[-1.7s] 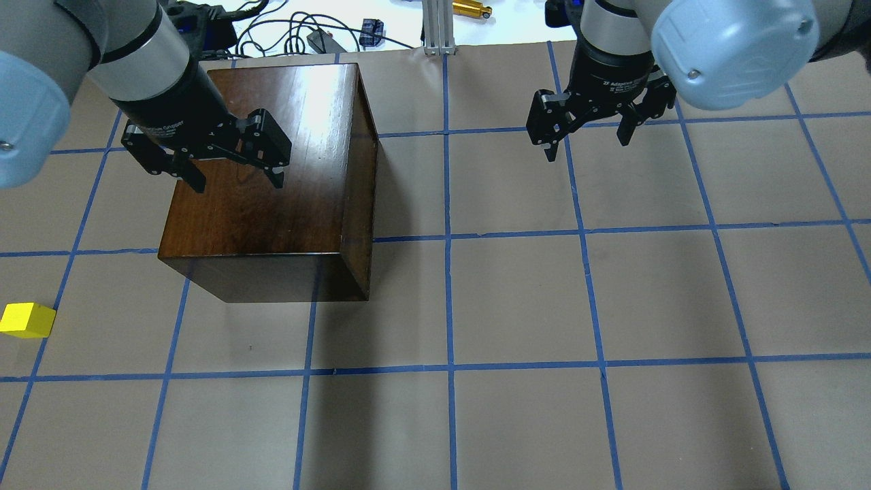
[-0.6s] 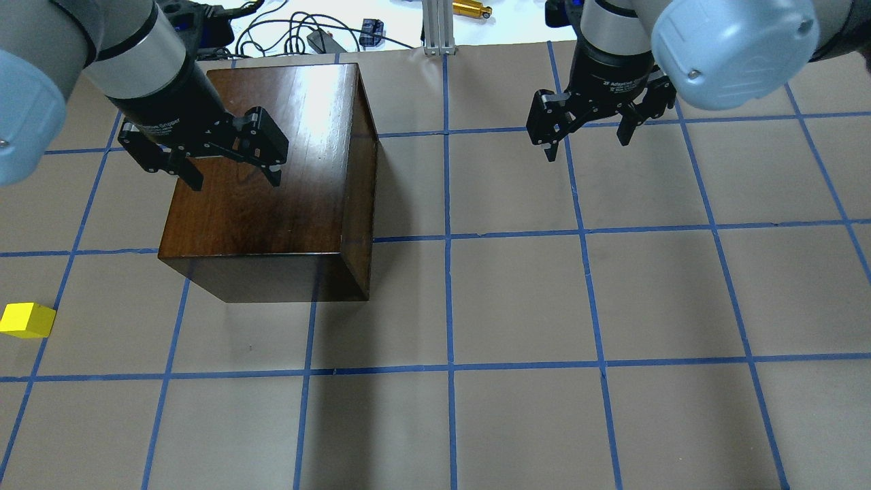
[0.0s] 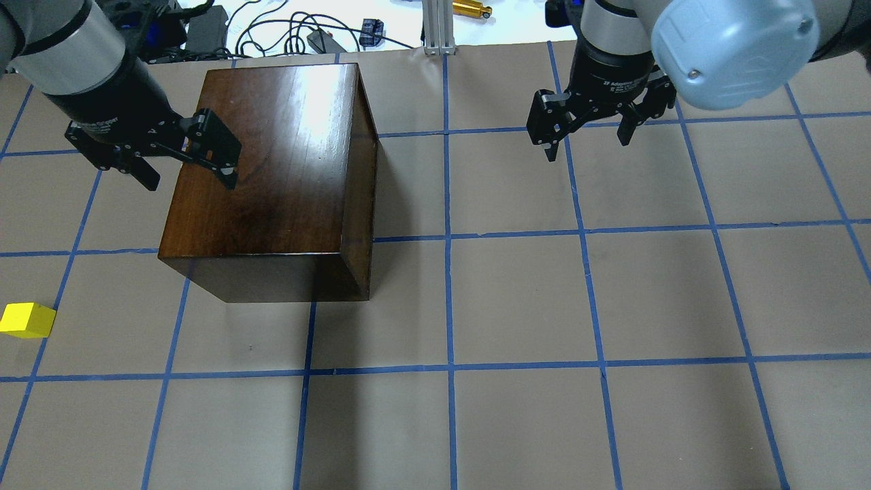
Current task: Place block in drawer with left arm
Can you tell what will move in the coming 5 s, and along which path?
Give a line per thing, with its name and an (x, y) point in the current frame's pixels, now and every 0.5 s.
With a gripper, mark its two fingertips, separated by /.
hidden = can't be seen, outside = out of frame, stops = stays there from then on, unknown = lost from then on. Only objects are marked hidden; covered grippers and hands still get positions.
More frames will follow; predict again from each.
left gripper: (152, 188)/(231, 186) (103, 204)/(162, 200) (54, 221)/(93, 214) (5, 238)/(24, 228) (0, 215)/(18, 201) (7, 188)/(31, 171) (46, 164)/(94, 152) (113, 177)/(149, 161) (142, 183)/(174, 170) (156, 188)/(184, 174) (166, 190)/(190, 175)

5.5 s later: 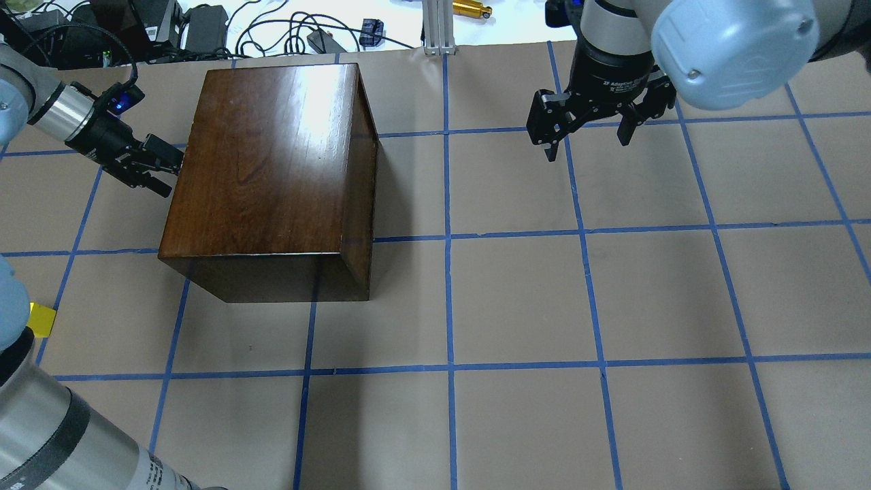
wooden drawer with pale interior: hidden (203, 180) (179, 182) (157, 184) (147, 185) stops
left gripper: (169, 193)/(192, 177) (153, 197)/(174, 176) (127, 204)/(145, 181) (97, 213)/(112, 190) (81, 215)/(99, 193) (62, 208)/(92, 192) (37, 202)/(76, 190) (2, 198)/(39, 183) (0, 199)/(56, 187) (64, 188)/(131, 176) (145, 174)/(220, 161)

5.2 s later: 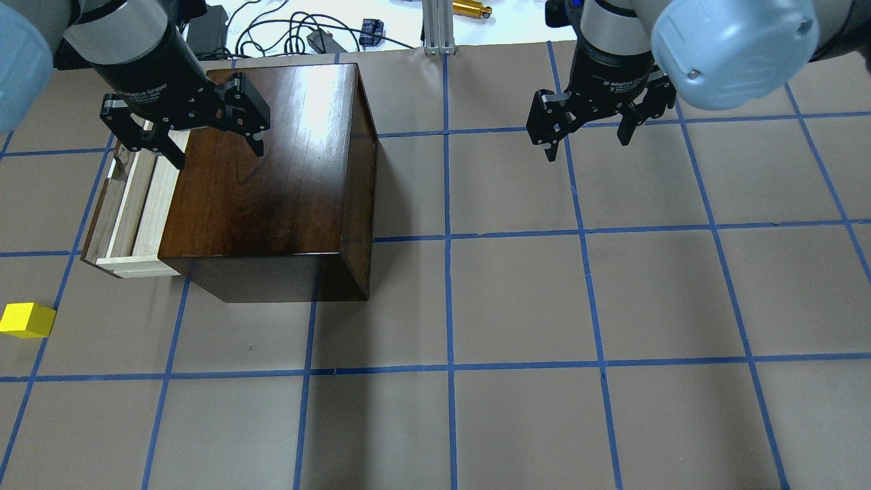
left gripper: (181, 167)/(260, 154) (177, 164)/(256, 152) (123, 163)/(203, 151) (34, 187)/(93, 173) outside outside outside outside (1, 342)/(13, 285) (7, 345)/(21, 290) (14, 349)/(30, 295)

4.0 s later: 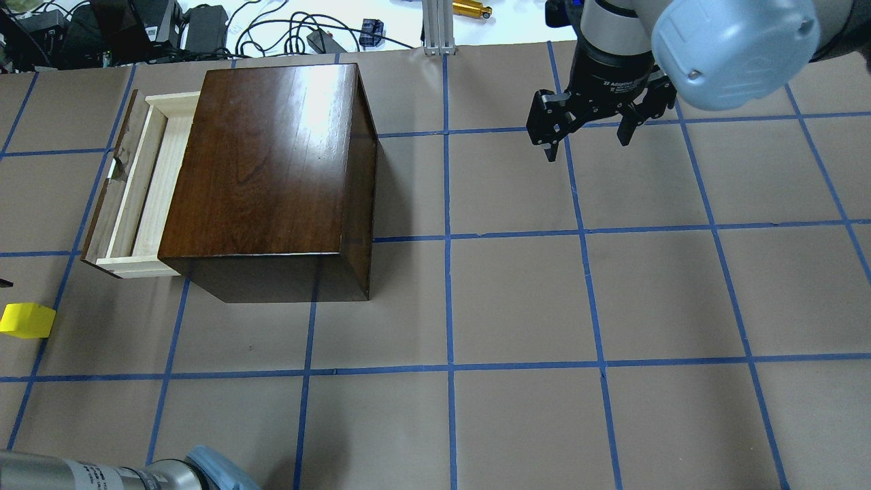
yellow block: (27, 320) (27, 320) (27, 320) (27, 320) (26, 323) (25, 325) (24, 325) (21, 323) (14, 304) (9, 261) (4, 218)
left gripper: (0, 342)/(12, 284) (7, 345)/(21, 290) (13, 349)/(29, 295) (20, 352)/(37, 300) (26, 347)/(34, 305) (26, 345)/(31, 307) (26, 344)/(30, 308) (22, 342)/(26, 305) (18, 339)/(22, 302) outside outside

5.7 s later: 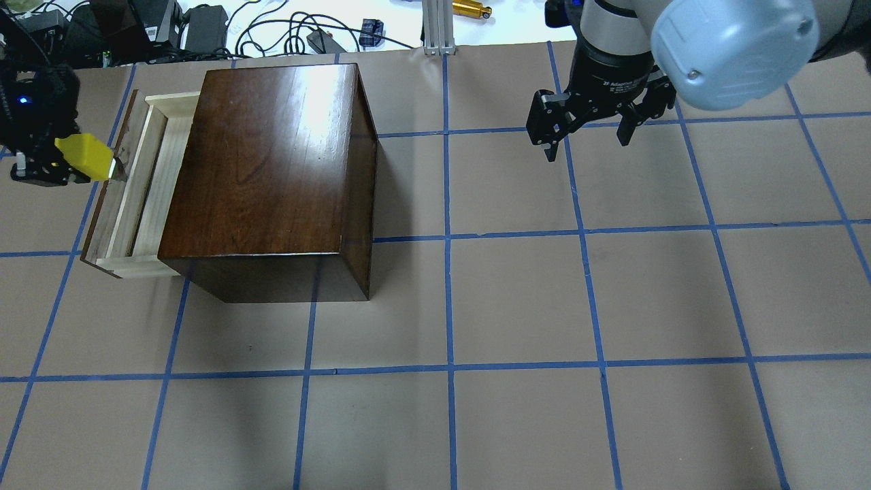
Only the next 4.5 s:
yellow block: (84, 155) (138, 163) (158, 178) stops
left gripper: (82, 180)/(87, 139) (137, 186)/(142, 145) (159, 200)/(164, 162) (144, 203)/(152, 158) (130, 205)/(139, 154) (115, 219)/(118, 162) (162, 229)/(146, 175) (232, 228)/(192, 187) (276, 217)/(205, 202) (290, 200)/(211, 197)

